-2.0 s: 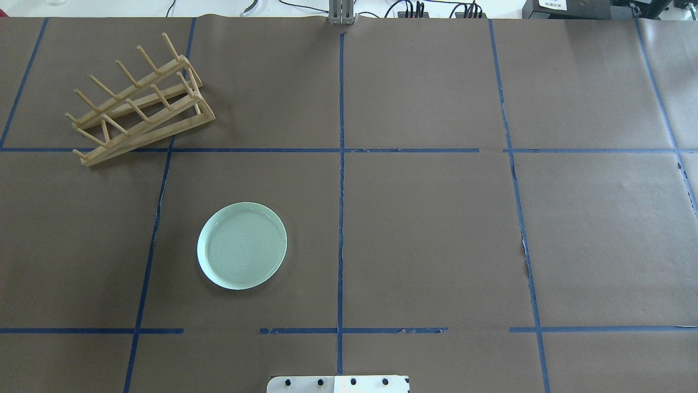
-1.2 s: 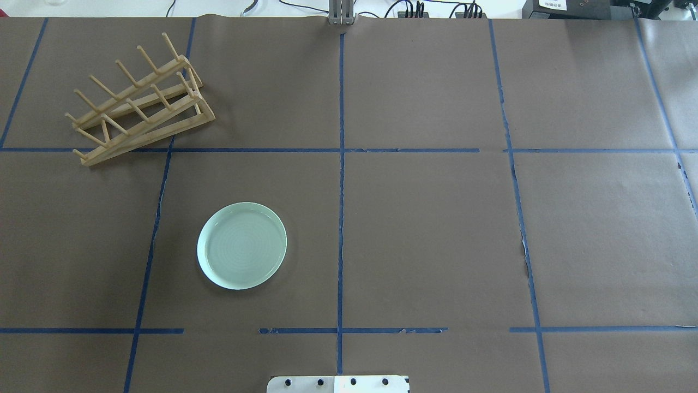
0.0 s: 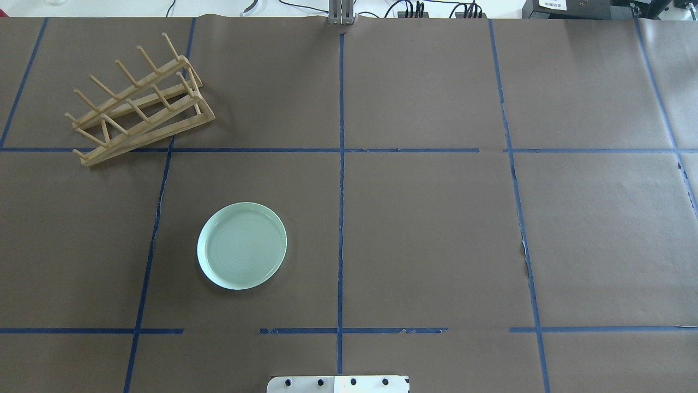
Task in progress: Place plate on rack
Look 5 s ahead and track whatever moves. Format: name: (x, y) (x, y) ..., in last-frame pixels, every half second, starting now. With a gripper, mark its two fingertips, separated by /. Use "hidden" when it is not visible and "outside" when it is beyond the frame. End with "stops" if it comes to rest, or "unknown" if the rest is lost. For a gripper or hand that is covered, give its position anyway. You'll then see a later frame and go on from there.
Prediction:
pale green plate: (242, 246) (242, 246) (242, 246) (242, 246) (242, 246) (242, 245) (237, 242) (203, 150) (168, 63) (125, 18) (123, 8)
robot's left gripper: outside (83, 154)/(127, 138) (190, 192)/(231, 176) (234, 206)/(273, 193) (254, 228)/(292, 214) (268, 234)/(284, 228) (276, 227)/(277, 226) (256, 137)/(257, 136) (194, 26)/(195, 25) outside outside

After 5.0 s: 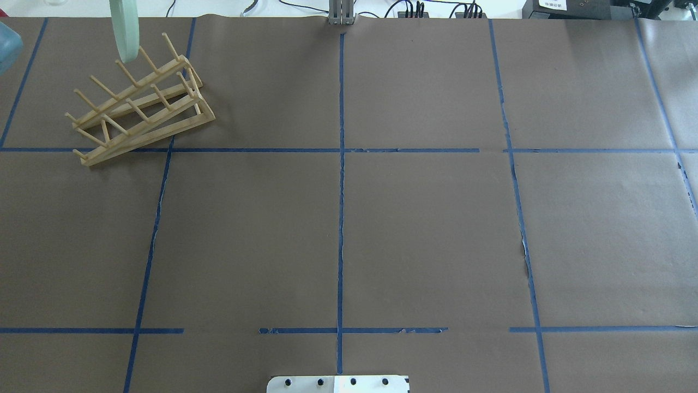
pale green plate: (123, 8) (129, 1) (134, 9) (147, 24) (155, 36) (160, 46) (159, 48) (159, 50) (160, 52) (162, 56) (165, 60)
robot's left gripper: outside outside outside (148, 7)/(148, 6) (156, 21)/(156, 21) (163, 35)/(163, 34) (162, 37)/(163, 37) (162, 38)/(163, 37) (162, 40)/(163, 39) (159, 43)/(166, 38) (145, 42)/(164, 28)

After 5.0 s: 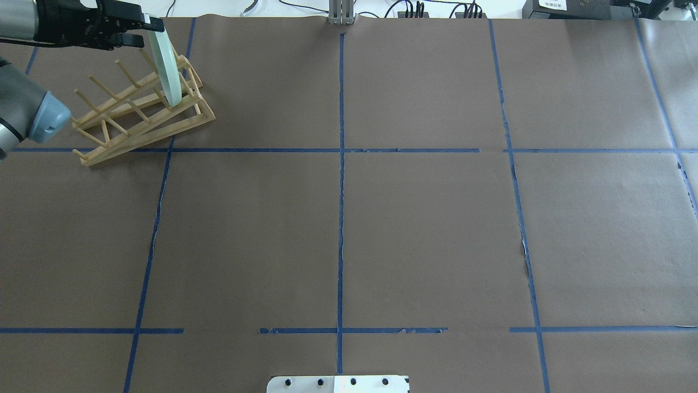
robot's left gripper: (144, 42)/(163, 28) (67, 32)/(89, 22) outside outside outside outside outside outside outside outside outside

